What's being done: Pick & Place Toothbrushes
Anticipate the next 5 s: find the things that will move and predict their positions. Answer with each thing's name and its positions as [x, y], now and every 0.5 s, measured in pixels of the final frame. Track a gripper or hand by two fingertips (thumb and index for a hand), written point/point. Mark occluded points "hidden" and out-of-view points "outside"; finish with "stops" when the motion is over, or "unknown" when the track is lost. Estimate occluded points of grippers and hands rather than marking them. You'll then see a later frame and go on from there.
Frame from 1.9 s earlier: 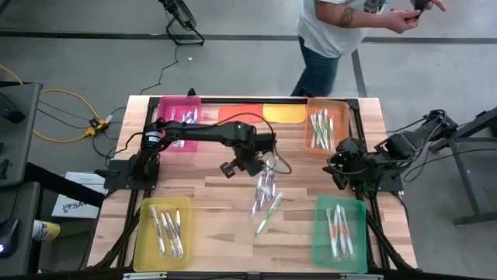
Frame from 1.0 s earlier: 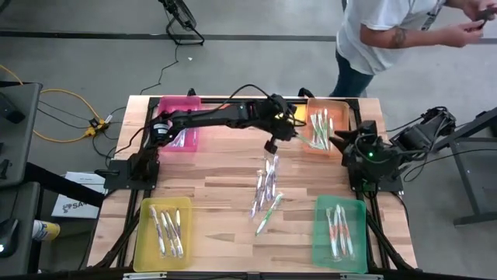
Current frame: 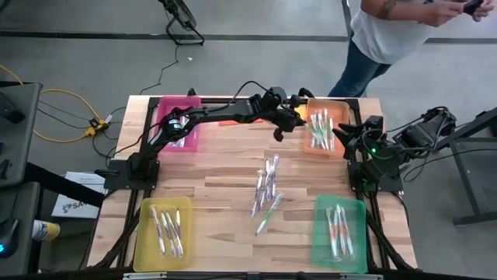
green wrapped toothbrush: [315, 128] [312, 121] [311, 119] [312, 121] [315, 122] [319, 123] [320, 124] [320, 127] [319, 130] stops
hand on the left: [464, 6]/[461, 11] [451, 14]/[447, 21] [450, 23]/[446, 29] [429, 16]/[418, 19] [352, 10]/[343, 13] [275, 5]/[268, 8] [200, 9]/[194, 12] [127, 26]/[120, 30] [84, 37]/[76, 41] outside [169, 40]/[166, 48]
hand on the right: [481, 5]/[479, 16] [459, 12]/[463, 29] [456, 25]/[464, 33] [435, 7]/[435, 19] outside outside outside outside [112, 54]/[117, 62] [168, 56]/[171, 63] [221, 24]/[222, 31]
robot's left gripper: [305, 122]/[305, 123] [307, 123]/[307, 123] [306, 123]/[305, 123] [306, 126]/[306, 126] [306, 126]/[305, 128] [284, 107]/[281, 114] [250, 104]/[249, 108] [233, 110]/[232, 112] [224, 123]/[224, 124] [221, 128]/[221, 129] [228, 125]/[227, 130]
robot's right gripper: [333, 129]/[338, 125] [326, 135]/[333, 129] [313, 128]/[324, 118] [304, 122]/[313, 112] [307, 120]/[308, 119] [318, 114]/[318, 114] [328, 107]/[328, 107] [327, 113]/[328, 113] [323, 120]/[325, 119] [321, 122]/[329, 121] [323, 117]/[332, 116]

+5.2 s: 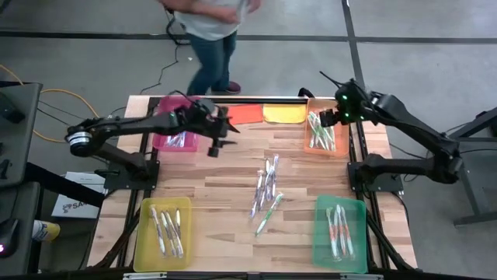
gray wrapped toothbrush: [256, 194] [256, 194] [256, 194] [256, 194] [256, 194] [256, 194] [256, 194] [253, 196] [248, 198] [245, 199] hidden
gray wrapped toothbrush: [274, 177] [274, 177] [274, 177] [274, 177] [274, 177] [274, 177] [274, 177] [278, 179] [283, 182] stops
hand on the left: [237, 13]/[239, 21] [308, 15]/[304, 26] [360, 5]/[357, 17] [373, 3]/[369, 13] [372, 3]/[368, 13] [359, 7]/[356, 16] [339, 17]/[336, 27] [286, 24]/[280, 32] [225, 30]/[215, 36] [129, 55]/[118, 61] [8, 105]/[1, 114]
hand on the right: [251, 5]/[250, 12] outside outside outside outside outside outside outside outside [285, 30]/[285, 37] [234, 20]/[240, 27]
robot's left gripper: [239, 132]/[237, 141] [253, 163]/[251, 173] [252, 188]/[249, 197] [251, 189]/[252, 197] [251, 191]/[256, 198] [251, 198]/[256, 205] [251, 205]/[255, 212] [246, 206]/[250, 212] [238, 204]/[238, 205] [220, 193]/[220, 193] [187, 195]/[187, 195]
robot's right gripper: [324, 118]/[333, 117] [326, 131]/[333, 127] [326, 142]/[332, 137] [329, 150]/[334, 143] stops

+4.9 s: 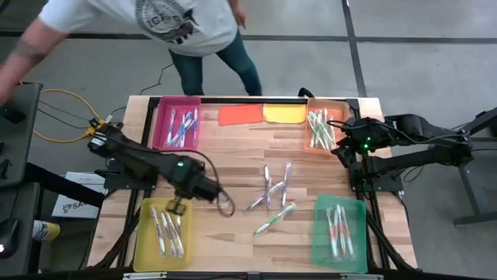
gray wrapped toothbrush: hidden [159, 222] [162, 233] stops
gray wrapped toothbrush: [266, 195] [266, 195] [266, 195] [266, 195] [266, 195] [266, 195] [266, 195] [266, 195] [267, 196] [262, 195] [232, 199]
hand on the left: [9, 100]/[2, 107] [5, 128]/[1, 142] [15, 124]/[8, 133] [80, 33]/[72, 37] [80, 36]/[77, 42] [82, 37]/[80, 44] [82, 33]/[79, 40] [84, 31]/[81, 39] [88, 41]/[83, 47] [65, 71]/[57, 77] [7, 120]/[1, 130]
hand on the right: [238, 21]/[244, 28] [221, 15]/[227, 21] [215, 23]/[221, 30] [84, 42]/[82, 58] [89, 38]/[88, 52] [93, 36]/[90, 48] [97, 37]/[89, 45] [99, 39]/[95, 49] [103, 46]/[102, 58] [110, 61]/[114, 74] [172, 67]/[174, 77]
robot's left gripper: [189, 190]/[189, 190] [167, 204]/[167, 205] [148, 207]/[148, 207] [155, 209]/[149, 211] [183, 200]/[177, 208] [234, 191]/[233, 200] [259, 190]/[260, 198] [260, 192]/[262, 200] [258, 195]/[259, 199] [251, 189]/[251, 190] [222, 193]/[221, 193]

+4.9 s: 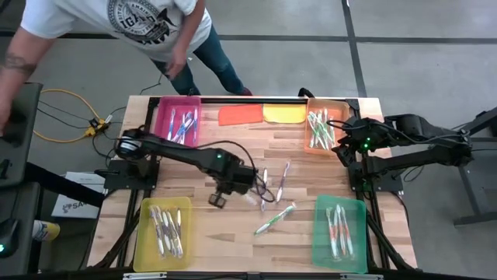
gray wrapped toothbrush: [241, 194] [196, 223] [170, 236] [166, 235] stops
hand on the left: [7, 123]/[1, 134] [5, 108]/[0, 117] [62, 50]/[54, 59] [146, 7]/[137, 12] outside outside outside [262, 2]/[260, 8] [284, 2]/[282, 8] outside outside
hand on the right: [167, 70]/[169, 79] [192, 57]/[196, 67] [177, 37]/[173, 49] outside outside outside outside outside outside outside outside
robot's left gripper: [231, 188]/[231, 188] [182, 211]/[181, 211] [160, 222]/[160, 222] [175, 219]/[162, 225] [216, 200]/[209, 209] [249, 182]/[243, 189] [242, 159]/[239, 164] [218, 156]/[216, 160] [208, 157]/[206, 162] stops
robot's right gripper: [332, 150]/[338, 142] [333, 150]/[339, 143] [333, 149]/[339, 142] [333, 148]/[339, 141] [333, 148]/[339, 142] [333, 148]/[339, 142] [319, 152]/[327, 150] [288, 161]/[298, 161] [282, 168]/[291, 169] [283, 173]/[291, 174] [286, 173]/[287, 173]

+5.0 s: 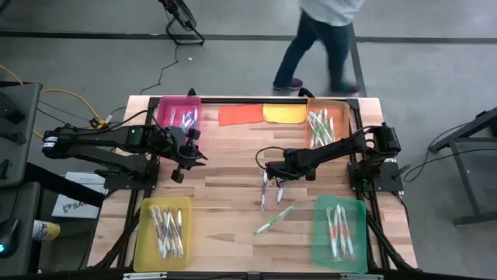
gray wrapped toothbrush: [283, 182] [284, 179] [274, 155] [263, 151] [253, 147] [247, 148] [229, 166] [187, 198] [168, 218] [162, 231] [162, 232]
robot's left gripper: [208, 158]/[206, 163] [209, 158]/[207, 162] [230, 148]/[229, 160] [251, 146]/[250, 161] [254, 146]/[253, 161] [253, 156]/[253, 158] [239, 170]/[238, 173] [183, 197]/[181, 199] [163, 210]/[160, 211] [162, 217]/[160, 217] [166, 213]/[152, 215]
robot's right gripper: [286, 173]/[287, 173] [285, 172]/[285, 172] [275, 152]/[275, 152] [266, 139]/[266, 139] [250, 147]/[250, 147] [249, 145]/[249, 145] [260, 150]/[262, 144] [272, 151]/[274, 144] [274, 153]/[277, 147] [273, 157]/[278, 154] [268, 172]/[274, 169]

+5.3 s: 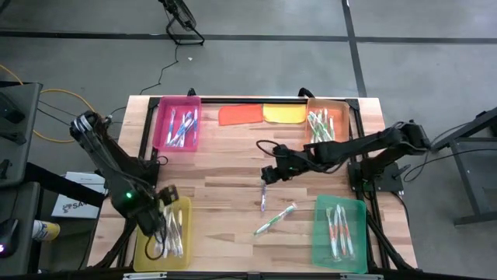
gray wrapped toothbrush: [264, 190] [264, 190] [264, 190] [269, 191] [271, 190] [262, 180] [249, 165] [249, 169] [250, 173] [218, 197] [178, 225]
robot's left gripper: [168, 201]/[154, 206] [182, 173]/[177, 186] [184, 148]/[190, 163] [185, 137]/[194, 150] [187, 138]/[195, 151] [200, 146]/[208, 160] [235, 148]/[237, 164] [257, 160]/[257, 176] [257, 172]/[256, 173] [224, 196]/[224, 196] [170, 220]/[169, 221]
robot's right gripper: [263, 179]/[269, 177] [260, 181]/[267, 180] [262, 178]/[269, 177] [264, 174]/[271, 173] [267, 176]/[268, 176] [251, 166]/[251, 166] [244, 152]/[244, 151] [244, 158]/[244, 157] [245, 165]/[246, 163] [255, 179]/[253, 168] [263, 183]/[265, 173]

